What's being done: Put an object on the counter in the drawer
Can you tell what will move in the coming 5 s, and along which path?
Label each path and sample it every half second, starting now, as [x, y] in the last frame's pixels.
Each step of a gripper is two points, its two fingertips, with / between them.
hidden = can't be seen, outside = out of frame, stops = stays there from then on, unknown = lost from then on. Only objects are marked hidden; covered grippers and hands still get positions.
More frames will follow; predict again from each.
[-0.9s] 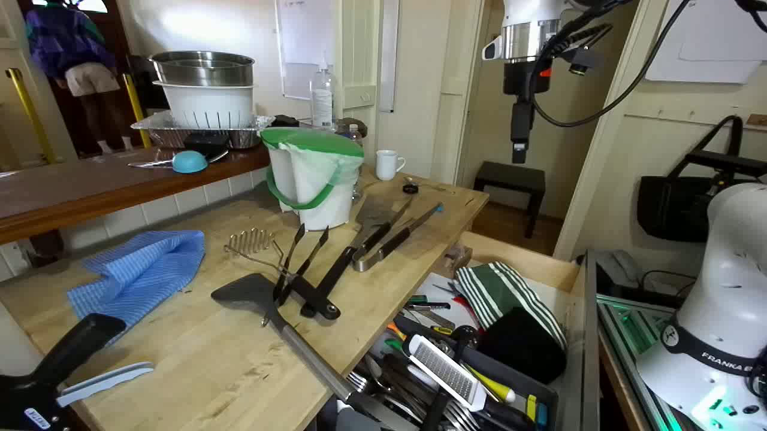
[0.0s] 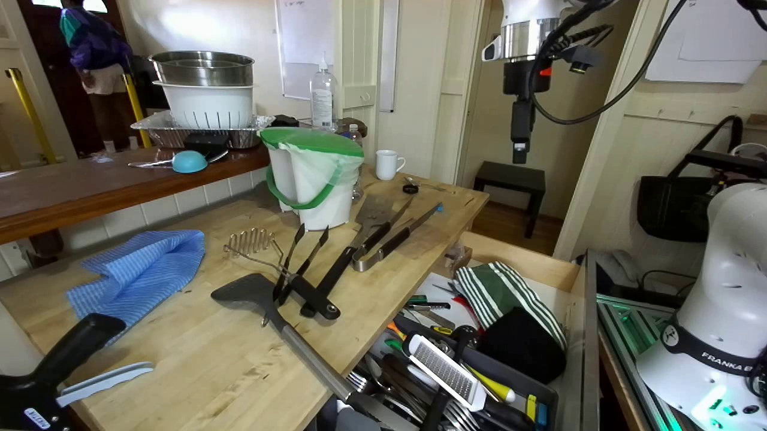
gripper: [524, 153]/[520, 163] [499, 148]/[476, 146] [480, 164]/[443, 159] [470, 163]/[428, 155] [415, 173]/[370, 165] [383, 197]/[348, 187] [384, 197]/[352, 186] [404, 224]/[373, 215] [394, 235]/[368, 221] [397, 235]/[369, 221] [385, 246]/[355, 232]

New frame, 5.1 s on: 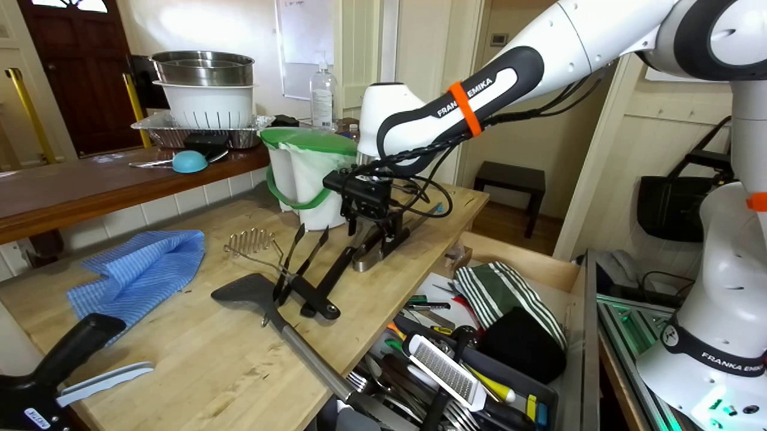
metal tongs with black grips: [393, 235] [393, 235] [391, 235] [391, 235] [391, 235] [387, 232] [390, 233] [425, 237] [451, 253] [457, 282] [454, 305]
gripper: [384, 248]/[354, 235] [385, 255]/[354, 243] [390, 250]/[359, 237] [391, 251]/[359, 237] [390, 257]/[357, 246] [378, 256]/[356, 250] [379, 257]/[359, 250] [406, 246]/[387, 236] [440, 243]/[420, 231] [463, 270]/[436, 263] [467, 283]/[433, 283]

